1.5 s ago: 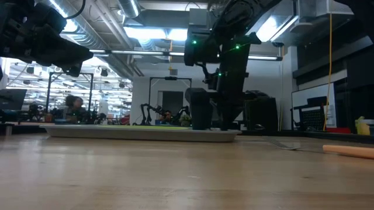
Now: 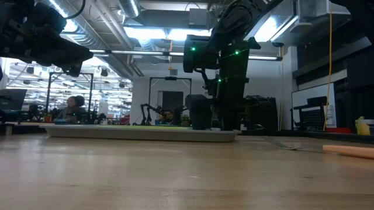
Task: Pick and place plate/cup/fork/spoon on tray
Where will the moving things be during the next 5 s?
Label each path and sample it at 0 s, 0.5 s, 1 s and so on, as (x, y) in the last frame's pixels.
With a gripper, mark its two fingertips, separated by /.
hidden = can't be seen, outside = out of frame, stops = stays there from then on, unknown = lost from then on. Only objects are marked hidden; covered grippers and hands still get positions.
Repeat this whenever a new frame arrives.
fork with orange handle: (331, 149) (331, 149) (331, 149) (331, 149) (331, 149) (331, 149) (331, 149) (331, 149) (331, 149) (330, 149) (312, 137)
robot's right gripper: (223, 133)/(223, 133) (222, 133)/(222, 133) (219, 106)/(220, 106) (267, 109)/(267, 109) (284, 108)/(284, 108) (304, 124)/(304, 124) (326, 131)/(326, 131) (324, 130)/(329, 129) (338, 143)/(344, 140) (342, 155)/(347, 152) (323, 149)/(326, 149)

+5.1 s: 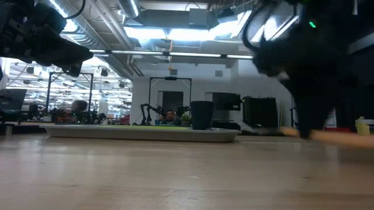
fork with orange handle: (306, 134) (251, 126) (206, 120) (204, 123) (203, 129) hidden hidden hidden hidden hidden hidden
robot's right gripper: (307, 139)/(310, 139) (216, 103)/(220, 104) (199, 113)/(203, 115) (197, 118)/(200, 119) (196, 126)/(200, 127) (195, 126)/(203, 129) (194, 118)/(201, 120) (162, 57)/(168, 61) (163, 58)/(166, 61) (229, 39)/(228, 45) (276, 33)/(271, 38)

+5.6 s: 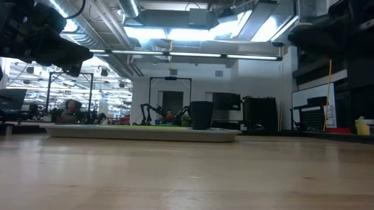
robot's left gripper: (91, 55)/(89, 52) (91, 55)/(89, 52) (91, 55)/(89, 52) (91, 55)/(89, 53) (91, 55)/(89, 52) (90, 53)/(86, 51) (50, 11)/(42, 8) (76, 34)/(71, 32) (80, 36)/(75, 35) (95, 50)/(93, 48) (96, 55)/(94, 53)
robot's right gripper: (294, 28)/(287, 32) (287, 56)/(282, 60) (287, 64)/(284, 68) (296, 55)/(291, 59) (297, 52)/(291, 56) stops

